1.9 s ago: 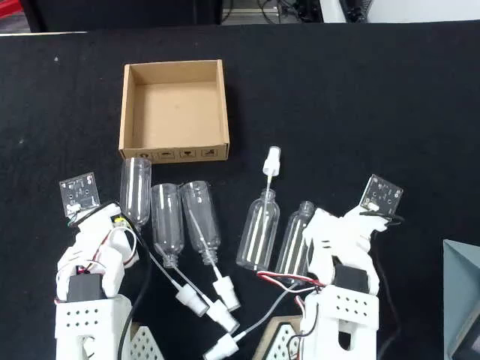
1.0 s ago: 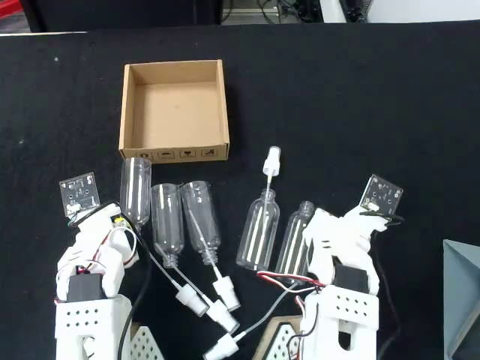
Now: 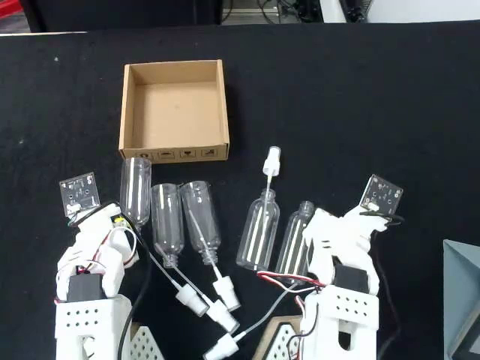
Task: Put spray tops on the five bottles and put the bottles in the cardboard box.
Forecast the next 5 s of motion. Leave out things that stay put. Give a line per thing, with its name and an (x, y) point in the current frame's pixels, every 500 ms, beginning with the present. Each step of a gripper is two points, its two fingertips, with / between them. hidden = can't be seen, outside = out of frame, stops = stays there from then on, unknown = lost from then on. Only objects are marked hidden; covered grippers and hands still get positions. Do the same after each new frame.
clear plastic bottle: (295, 245) (292, 245) (289, 246) (298, 247) hidden (324, 248) (327, 248) (330, 248) (331, 248) (338, 247) (339, 247)
right gripper: (315, 245)/(333, 251) (308, 245)/(328, 250) (303, 243)/(322, 247) (315, 238)/(335, 243) (329, 232)/(347, 232) (331, 232)/(352, 228) (330, 232)/(356, 228) (324, 236)/(358, 233) (320, 239)/(359, 239) (325, 239)/(361, 243) (326, 240)/(359, 245)

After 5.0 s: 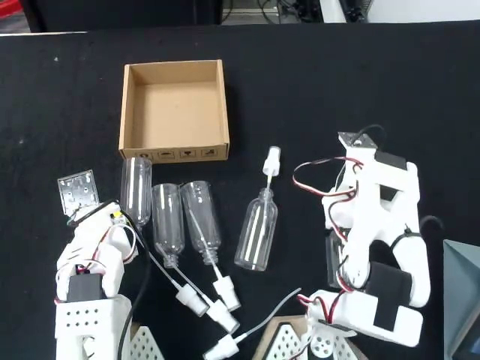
clear plastic bottle: (339, 247) (335, 246) (326, 233) (317, 221) (312, 211) (316, 207) (320, 200) (330, 192) (334, 189) (341, 188) (347, 187)
left gripper: (101, 241)/(111, 238) (101, 241)/(111, 238) (101, 241)/(111, 238) (101, 241)/(111, 238) (101, 241)/(111, 238) (101, 242)/(111, 239) (103, 241)/(114, 240) (109, 241)/(119, 243) (133, 251)/(142, 258) (152, 261)/(159, 270) (173, 273)/(176, 287)
right gripper: (326, 240)/(359, 245) (323, 241)/(350, 245) (313, 229)/(341, 230) (304, 218)/(332, 215) (299, 209)/(326, 204) (302, 203)/(330, 199) (306, 195)/(335, 194) (316, 185)/(345, 189) (321, 182)/(349, 187) (328, 180)/(356, 187) (335, 178)/(362, 187)

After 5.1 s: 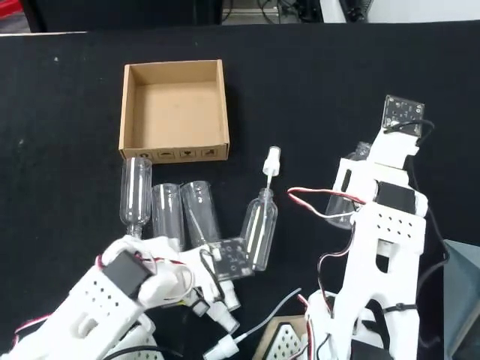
white spray top with tube: (179, 285) (179, 285) (179, 285) (179, 285) (179, 285) (179, 285) (178, 286) (173, 291) (164, 299) (159, 300) (160, 295)
left gripper: (177, 275)/(180, 290) (183, 278)/(183, 303) (185, 287)/(181, 315) (187, 290)/(181, 317) (190, 293)/(180, 318) (191, 293)/(180, 318) (192, 296)/(179, 318) (190, 300)/(179, 318) (185, 305)/(177, 320) (182, 306)/(176, 318) (187, 297)/(183, 309)

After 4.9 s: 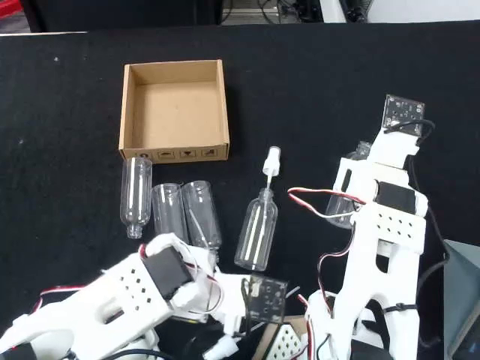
clear plastic bottle: (349, 187) (349, 187) (345, 195) (335, 182) (315, 182) (306, 179) (298, 178) (289, 181) (269, 191) (264, 194) (259, 198)
white spray top with tube: (160, 295) hidden hidden hidden (190, 196) (165, 168) (143, 145) (144, 138) (148, 131) (158, 132) (167, 132)
left gripper: (185, 299)/(181, 312) (195, 280)/(196, 293) (204, 265)/(207, 278) (224, 237)/(235, 245) (189, 170)/(210, 179) (153, 146)/(169, 145) (122, 124)/(132, 115) (121, 120)/(129, 111) (125, 113)/(131, 104) (136, 113)/(142, 105) (146, 113)/(153, 105)
right gripper: (336, 178)/(363, 187) (336, 178)/(363, 188) (332, 185)/(359, 194) (319, 172)/(350, 177) (297, 173)/(332, 173) (288, 172)/(323, 170) (280, 173)/(315, 168) (271, 177)/(306, 168) (249, 186)/(282, 169) (243, 190)/(274, 171) (238, 194)/(267, 173)

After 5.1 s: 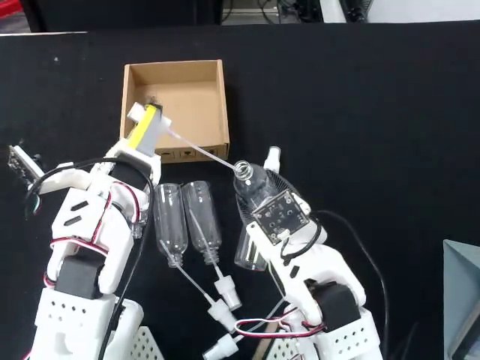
white spray top with tube: (169, 132) (194, 145) (219, 159) (235, 171) (237, 172) (243, 177) (244, 178) (244, 177) (245, 176) stops
left gripper: (148, 113)/(155, 105) (173, 126)/(184, 118) (199, 138)/(214, 131) (216, 152)/(233, 146) (215, 152)/(236, 147) (216, 157)/(246, 151) (214, 155)/(244, 146) (209, 148)/(235, 140) (187, 140)/(207, 134) (176, 142)/(195, 134) (175, 145)/(194, 138)

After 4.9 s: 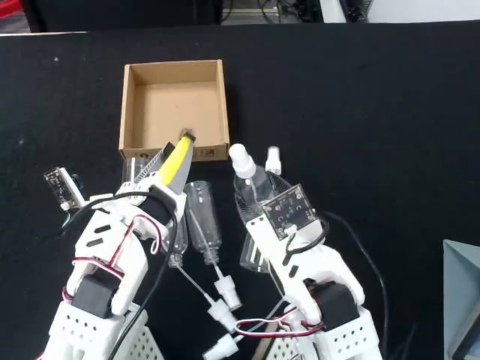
clear plastic bottle: (257, 196) (246, 200) (246, 202) (245, 201) (244, 200) (245, 199) (246, 197) (246, 197) (246, 197) (247, 191) (255, 164)
white spray top with tube: (247, 172) (237, 177) (240, 183) (239, 182) (239, 181) (241, 180) (242, 179) (242, 178) (242, 178) (245, 173) (261, 158)
left gripper: (169, 142)/(188, 134) (196, 157)/(217, 154) (207, 164)/(228, 164) (187, 156)/(208, 153) (159, 153)/(180, 147) (121, 158)/(142, 150) (83, 163)/(103, 152) (66, 172)/(85, 160) (59, 176)/(78, 164) stops
right gripper: (235, 193)/(266, 173) (225, 196)/(255, 175) (227, 198)/(257, 177) (226, 198)/(256, 177) (225, 198)/(255, 177) (227, 197)/(257, 176) (228, 196)/(258, 176) (228, 196)/(258, 175) (228, 196)/(258, 175) (228, 191)/(261, 170) (235, 172)/(272, 147)

